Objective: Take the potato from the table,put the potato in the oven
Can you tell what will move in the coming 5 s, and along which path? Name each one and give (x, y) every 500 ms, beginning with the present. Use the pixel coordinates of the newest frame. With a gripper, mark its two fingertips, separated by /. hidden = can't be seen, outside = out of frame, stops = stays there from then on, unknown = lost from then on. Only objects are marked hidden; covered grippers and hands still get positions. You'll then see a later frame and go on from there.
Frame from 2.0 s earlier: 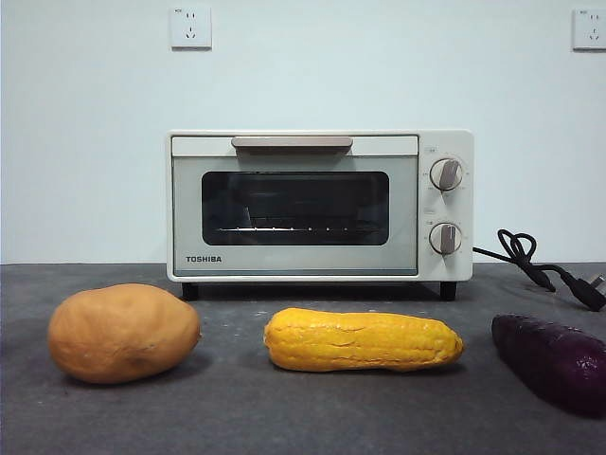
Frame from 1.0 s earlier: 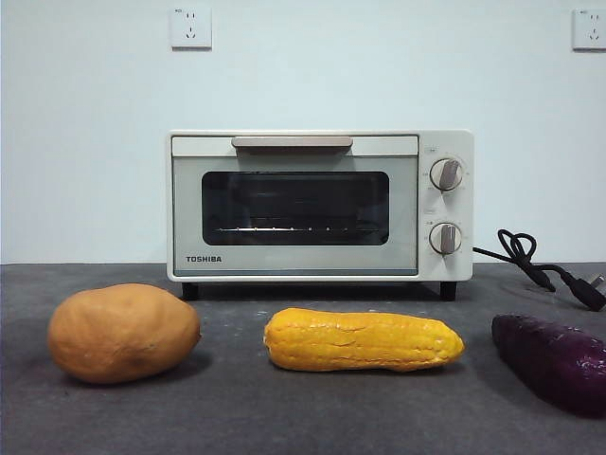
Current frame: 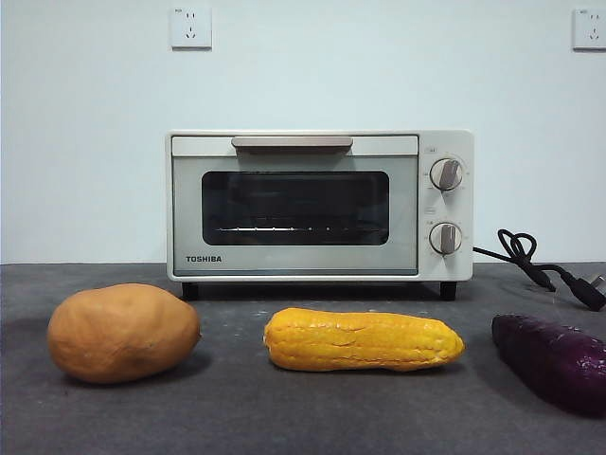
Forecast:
oven door with glass window: (294, 205) (294, 205) (294, 205) (295, 205) (294, 225) (291, 285) stops
left gripper: outside (195, 41)/(197, 37) (253, 111)/(256, 108) (268, 136)/(271, 133) (279, 164)/(284, 160) (274, 231)/(279, 227) outside outside outside outside outside
right gripper: outside outside outside outside outside outside (337, 93)/(343, 98) (195, 139)/(258, 155) (69, 225)/(172, 225) (44, 326)/(150, 294) (59, 352)/(134, 321)

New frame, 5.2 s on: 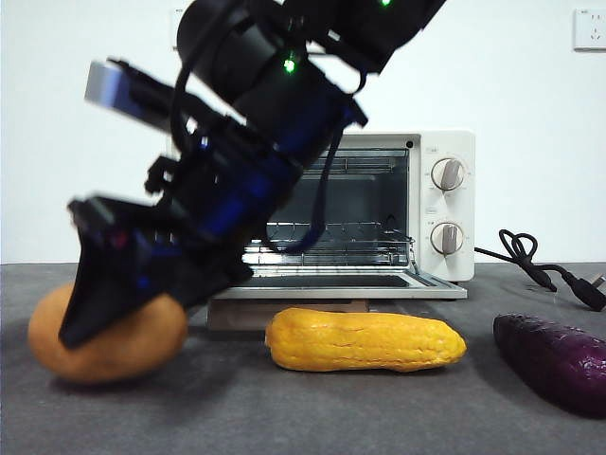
brown potato: (108, 333) (251, 171) (341, 197) (352, 210) (353, 210) (356, 210) (356, 210) (356, 210) (356, 210) (357, 209) (355, 201)
oven door with glass window: (291, 286) (291, 286) (291, 286) (291, 286) (291, 286) (291, 286) (291, 286) (291, 286) (291, 286) (292, 281) (293, 232)
left gripper: outside outside outside outside outside outside (116, 77)/(120, 73) (112, 249)/(116, 245) (127, 315)/(132, 310) (152, 321)/(157, 316) (169, 251)/(172, 246)
right gripper: (66, 342)/(123, 319) (219, 172)/(275, 174) (315, 194)/(362, 198) (322, 207)/(374, 216) (324, 195)/(394, 214) (379, 123)/(463, 148) (454, 23)/(551, 55) outside outside outside outside

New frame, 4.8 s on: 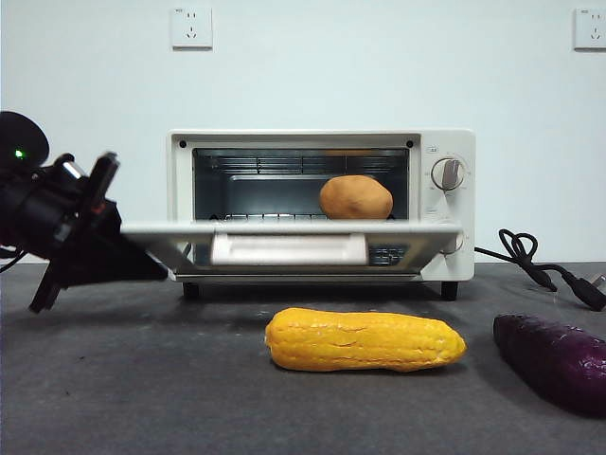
oven door with glass window: (293, 248) (294, 205) stops
left gripper: (163, 279)/(167, 274) (180, 202)/(182, 199) (184, 132)/(186, 128) (160, 74)/(163, 69) outside outside outside outside outside outside outside

